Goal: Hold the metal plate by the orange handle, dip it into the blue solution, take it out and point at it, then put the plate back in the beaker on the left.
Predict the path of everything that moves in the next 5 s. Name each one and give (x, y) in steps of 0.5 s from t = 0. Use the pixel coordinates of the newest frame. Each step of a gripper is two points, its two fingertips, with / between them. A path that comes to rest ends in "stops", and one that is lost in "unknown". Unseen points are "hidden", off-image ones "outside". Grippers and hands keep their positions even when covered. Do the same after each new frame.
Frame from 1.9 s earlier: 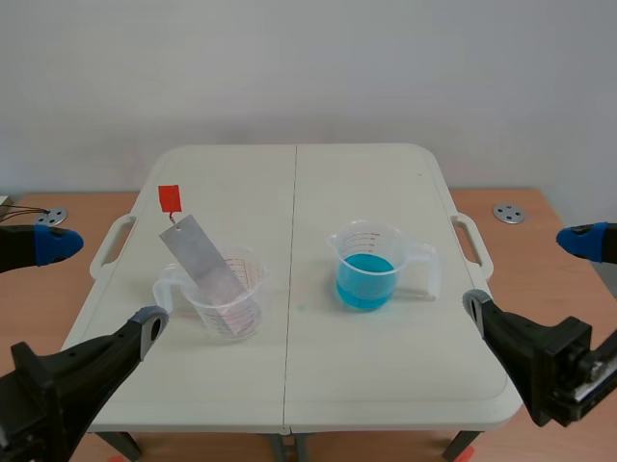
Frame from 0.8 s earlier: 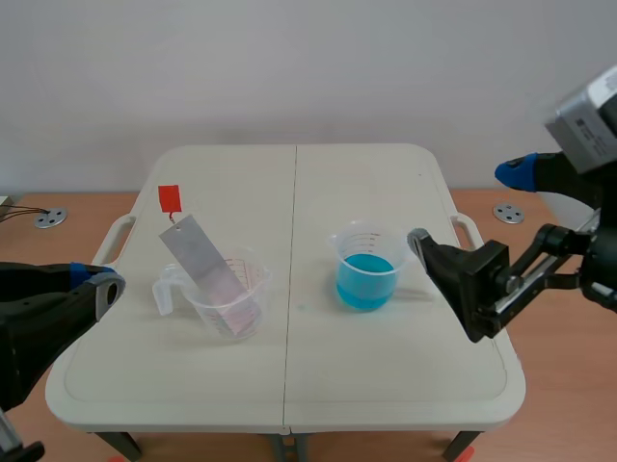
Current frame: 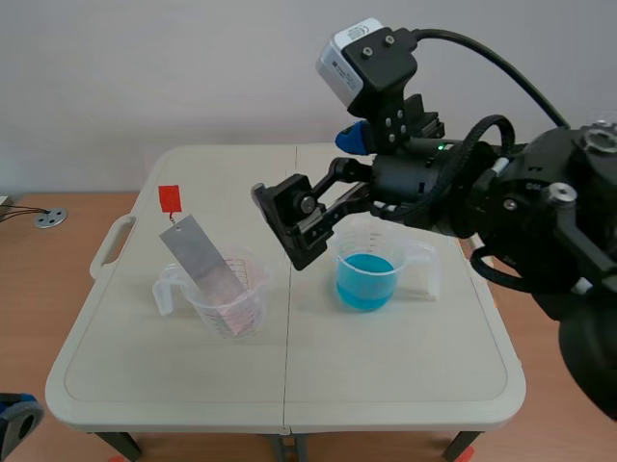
metal plate with orange handle: (205, 269) (205, 269) (205, 269) (205, 269) (205, 269) (202, 267) (198, 264) (195, 261) (202, 241) (213, 216) (224, 191)
robot's right gripper: (263, 191)/(339, 145) (198, 213)/(269, 177) (150, 205)/(220, 168) (156, 212)/(211, 179) (156, 211)/(190, 187) (168, 201)/(177, 194) (168, 200)/(170, 199) (150, 198)/(152, 197) (180, 191)/(182, 190) (192, 158)/(194, 156) (214, 104)/(216, 103)

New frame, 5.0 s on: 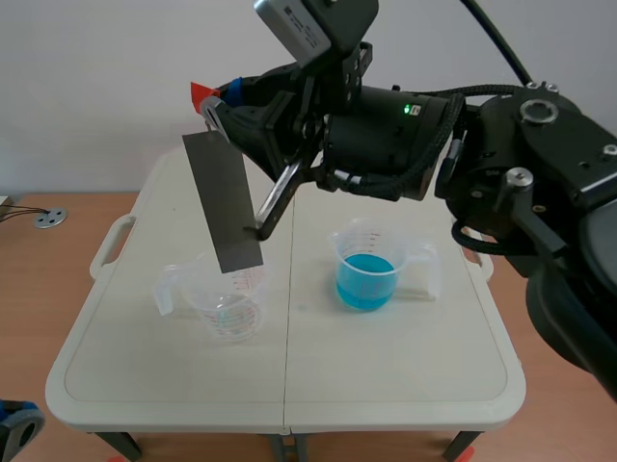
metal plate with orange handle: (224, 191) (303, 162) (382, 134) (393, 130) (394, 134) (389, 139) stops
robot's left gripper: (31, 417)/(31, 417) (34, 399)/(34, 399) (53, 287)/(53, 287) (142, 195)/(142, 195) (242, 200)/(242, 200) (300, 212)/(300, 212) (302, 206)/(302, 206) (310, 204)/(310, 204) (310, 210)/(310, 210) (220, 193)/(220, 193) (143, 235)/(143, 235)
robot's right gripper: (214, 104)/(216, 103) (297, 38)/(299, 36) (400, 34)/(402, 32) (417, 25)/(419, 23) (415, 38)/(417, 37) (406, 53)/(408, 52) stops

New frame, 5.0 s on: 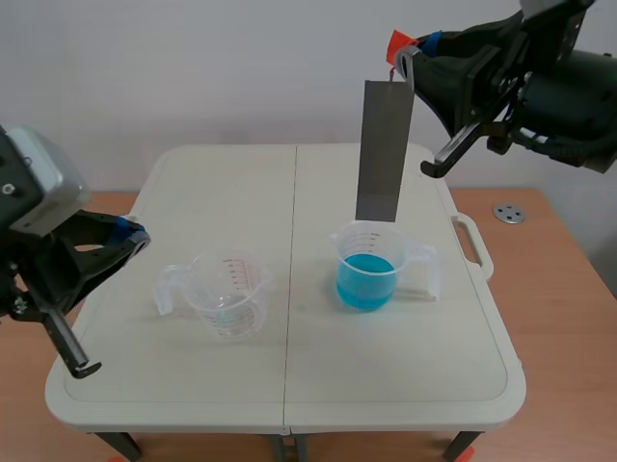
metal plate with orange handle: (385, 140) (378, 182) (372, 224) (371, 236) (371, 238) (371, 238) (371, 238) (371, 227) (370, 210) (369, 193) (376, 162)
robot's left gripper: (143, 235)/(143, 235) (63, 322)/(63, 322) (33, 389)/(33, 389) (33, 388)/(33, 388) (33, 388)/(33, 388) (33, 391)/(33, 391) (33, 391)/(33, 391) (33, 392)/(33, 392) (33, 392)/(33, 392) (33, 390)/(33, 390) (51, 311)/(51, 311)
robot's right gripper: (407, 53)/(409, 52) (396, 101)/(397, 99) (385, 160)/(387, 159) (375, 185)/(377, 184) (375, 188)/(376, 187) (375, 188)/(376, 187) (375, 188)/(376, 187) (375, 188)/(376, 187) (375, 184)/(377, 183) (378, 131)/(380, 130) (393, 88)/(395, 86)

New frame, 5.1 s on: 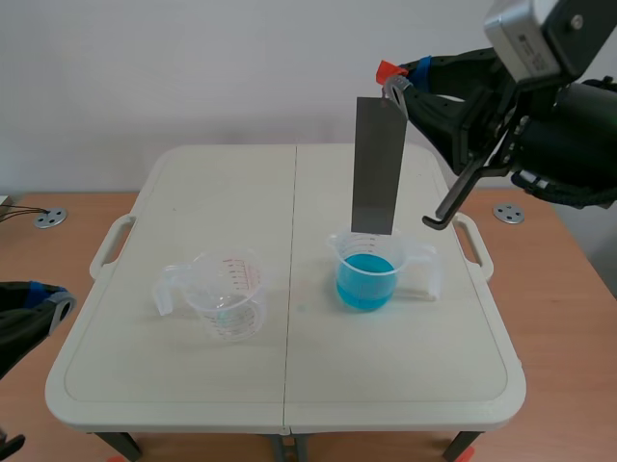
metal plate with orange handle: (378, 155) (406, 130) (405, 130) (404, 131) (403, 131) (402, 131) (401, 130) (401, 128) (401, 126) (366, 121) (299, 115)
robot's left gripper: (62, 300)/(62, 300) (127, 227)/(127, 227) (224, 214)/(224, 214) (285, 193)/(285, 193) (341, 198)/(341, 198) (348, 201)/(348, 201) (310, 177)/(310, 177) (182, 214)/(182, 214) (62, 299)/(62, 299) outside outside
robot's right gripper: (398, 79)/(399, 77) (429, 43)/(431, 41) (429, 44)/(431, 41) (430, 43)/(431, 40) (430, 43)/(431, 40) (430, 43)/(431, 40) (430, 43)/(431, 40) (430, 42)/(432, 39) (430, 38)/(432, 36) (395, 25)/(397, 22) (309, 18)/(311, 16)

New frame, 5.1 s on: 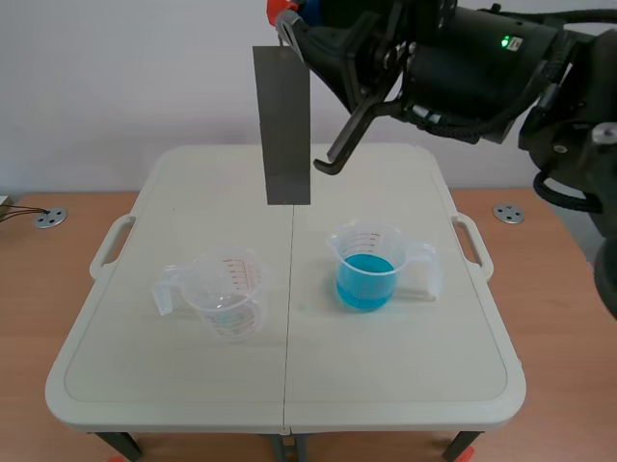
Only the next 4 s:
metal plate with orange handle: (284, 114) (204, 142) (187, 165) (198, 204) (209, 240) (216, 266) (222, 264) (225, 261) (225, 260)
robot's left gripper: outside outside outside outside outside outside outside outside outside/(43, 432)
robot's right gripper: (287, 19)/(289, 16) (185, 42)/(187, 40) (164, 72)/(166, 69) (180, 118)/(182, 116) (191, 183)/(193, 181) (200, 214)/(201, 213) (184, 239)/(219, 195) (180, 237)/(240, 172) (272, 203)/(338, 140)

